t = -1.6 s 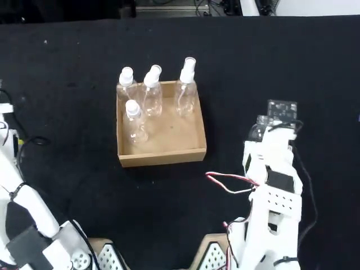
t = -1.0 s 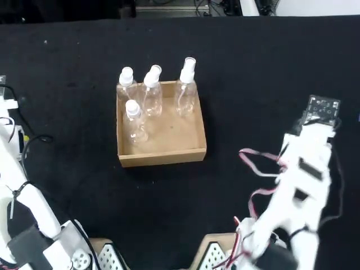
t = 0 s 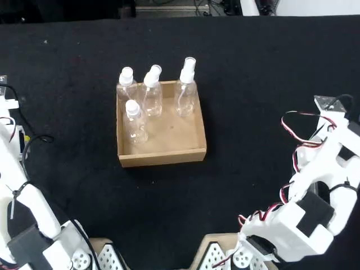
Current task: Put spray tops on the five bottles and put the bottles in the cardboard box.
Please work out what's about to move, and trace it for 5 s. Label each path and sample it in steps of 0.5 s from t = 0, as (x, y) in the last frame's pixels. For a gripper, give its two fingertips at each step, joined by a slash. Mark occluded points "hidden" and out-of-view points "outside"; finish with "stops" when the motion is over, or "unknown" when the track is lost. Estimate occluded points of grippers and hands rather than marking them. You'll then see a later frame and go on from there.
clear plastic bottle: hidden hidden hidden (262, 102) (247, 107) (233, 111) (219, 115) stops
white spray top: hidden hidden hidden hidden hidden hidden (228, 21) (240, 25) (238, 29) (233, 31) (230, 37)
left gripper: (10, 133)/(17, 131) (7, 113)/(15, 111) (4, 93)/(13, 90) (1, 73)/(10, 70) (74, 53)/(90, 54) (148, 34)/(169, 38) (221, 14)/(249, 22) (234, 17)/(261, 26) (231, 20)/(261, 29) (227, 22)/(255, 31) (225, 29)/(250, 37)
right gripper: (306, 138)/(323, 149) (287, 127)/(307, 135) (268, 116)/(291, 121) (249, 105)/(274, 107) (233, 106)/(261, 105) (217, 107)/(248, 103) (201, 109)/(235, 101) stops

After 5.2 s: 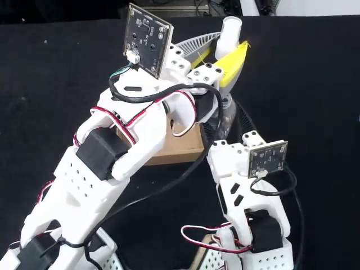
clear plastic bottle: (219, 116) (219, 115) (219, 116) (219, 116) (215, 113) (201, 98) (182, 106) (179, 114) (177, 121) (172, 124) (173, 124)
white spray top: (228, 40) (233, 25) (237, 34) (231, 73) (223, 89) (206, 71) (184, 81) (180, 90) (175, 99) (170, 102) (171, 101)
left gripper: (223, 33)/(247, 41) (227, 16)/(255, 24) (232, 24)/(259, 34) (209, 55)/(239, 67) (110, 64)/(147, 69) (17, 106)/(50, 97) (25, 118)/(57, 109) (26, 121)/(58, 113) stops
right gripper: (201, 109)/(235, 101) (201, 109)/(235, 101) (201, 109)/(235, 101) (201, 108)/(234, 100) (198, 104)/(231, 96) (183, 90)/(214, 84) (166, 99)/(194, 92) (164, 107)/(189, 98) (163, 114)/(185, 103) (158, 117)/(180, 106) (159, 117)/(180, 106)

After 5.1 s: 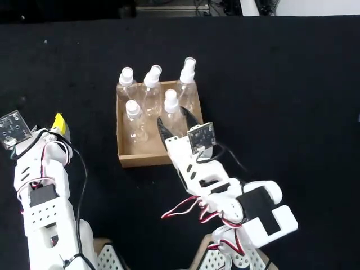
clear plastic bottle: (173, 124) (175, 122) (179, 126) (181, 128) stops
white spray top: (172, 101) (175, 100) (181, 105) (185, 108) stops
left gripper: (26, 121)/(58, 113) (26, 121)/(58, 113) (26, 121)/(58, 113) (26, 121)/(58, 113) (27, 122)/(59, 113) (30, 125)/(62, 116) (34, 128)/(68, 120) (35, 128)/(69, 120) (35, 128)/(69, 120) (35, 128)/(69, 120) (36, 129)/(65, 123)
right gripper: (159, 117)/(181, 106) (161, 116)/(184, 105) (163, 118)/(192, 107) (165, 115)/(198, 103) (166, 101)/(204, 87) (189, 96)/(231, 86) (239, 105)/(282, 108) (242, 120)/(283, 124) (240, 124)/(280, 127) (240, 124)/(279, 127) (240, 124)/(270, 126)

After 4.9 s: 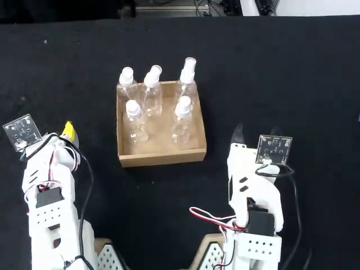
left gripper: (35, 128)/(68, 121) (38, 132)/(53, 132) (38, 132)/(53, 132) (52, 135)/(57, 133) (55, 128)/(61, 126) (60, 128)/(66, 126) (72, 132)/(79, 131) (66, 153)/(73, 150) (73, 155)/(79, 153) (80, 166)/(87, 164) (80, 170)/(87, 168)
right gripper: (240, 124)/(275, 127) (241, 124)/(249, 124) (234, 126)/(241, 125) (232, 127)/(239, 127) (232, 135)/(239, 135) (229, 169)/(236, 168) (229, 183)/(236, 182) stops

